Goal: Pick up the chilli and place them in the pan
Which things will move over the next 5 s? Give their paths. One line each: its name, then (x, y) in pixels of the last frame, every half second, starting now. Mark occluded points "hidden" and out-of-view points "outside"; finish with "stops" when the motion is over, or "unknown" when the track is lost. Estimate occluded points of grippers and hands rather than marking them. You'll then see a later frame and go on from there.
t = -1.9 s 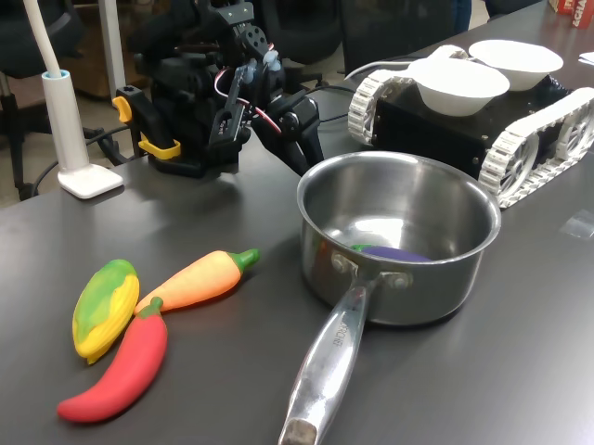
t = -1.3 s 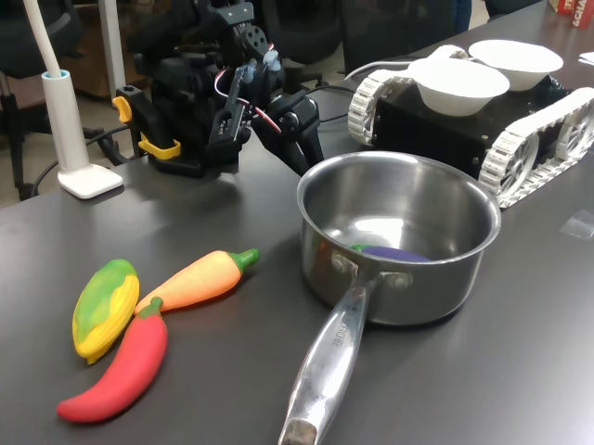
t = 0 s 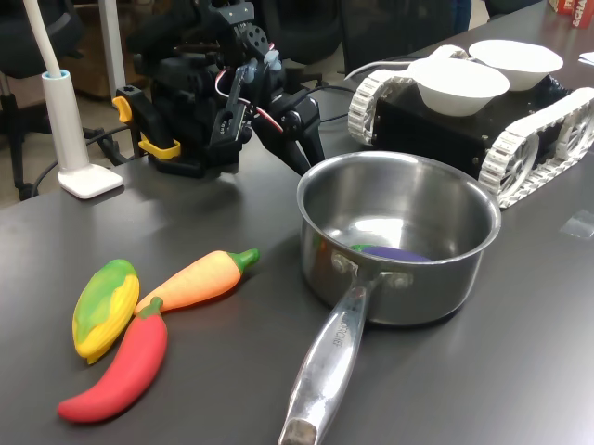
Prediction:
robot's right gripper: (325, 174) (323, 173) (320, 155) (324, 131) (321, 116) (312, 84) (291, 65) (271, 51) (245, 62) (209, 76) (165, 99)

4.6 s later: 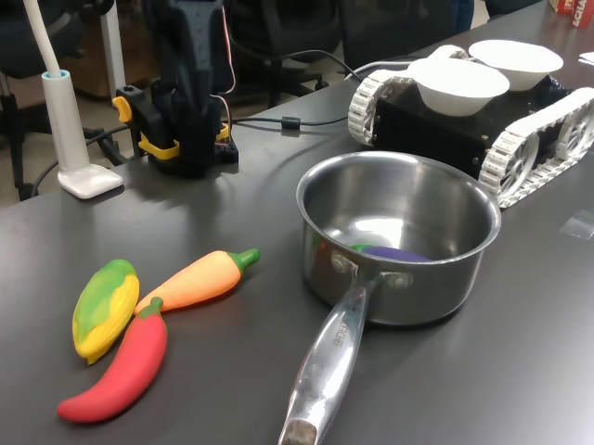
robot's right gripper: (200, 84) (154, 99) (118, 107) (103, 131) (72, 158) (45, 175) (48, 213) (52, 240) (71, 265) (83, 270) (105, 293)

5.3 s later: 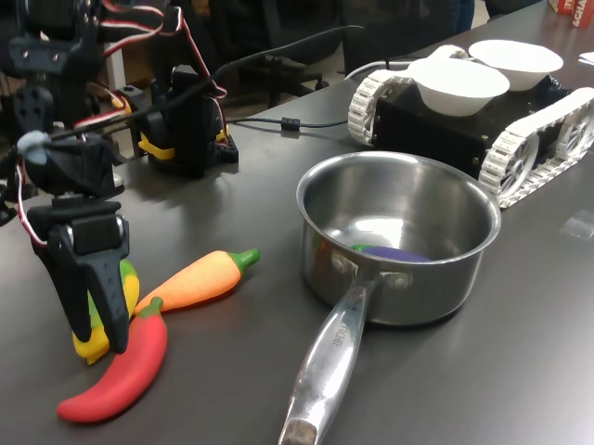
red toy chilli: (126, 370) (128, 367) (129, 365) (129, 361) (107, 342) (99, 287) (131, 191) (177, 105) (244, 30) (309, 13) (368, 23)
robot's right gripper: (114, 309) (131, 329) (149, 344) (123, 348) (114, 337) (100, 269) (120, 163) (182, 65) outside outside outside

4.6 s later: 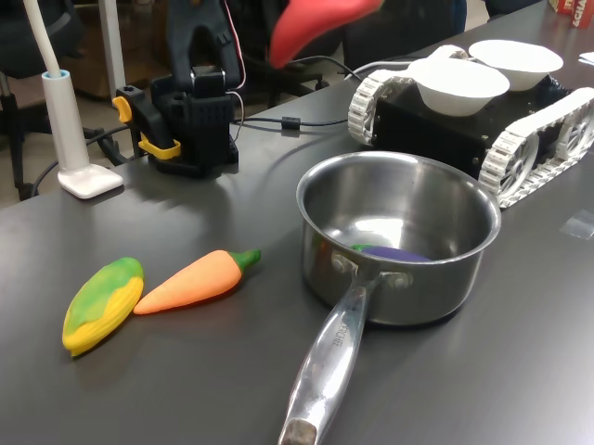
red toy chilli: (321, 12) (380, 26) (386, 80) (392, 134) (395, 171) (391, 197) (370, 226) (362, 225) stops
robot's right gripper: outside outside (424, 19) (421, 103) (411, 161) (420, 153) (418, 118) outside outside outside (353, 44)

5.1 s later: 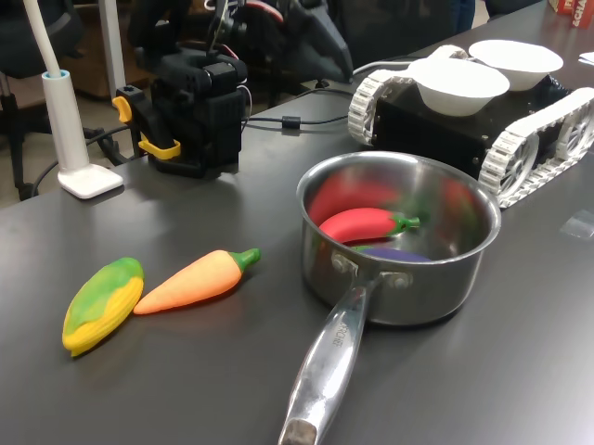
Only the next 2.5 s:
robot's right gripper: (352, 54) (339, 123) (321, 179) stops

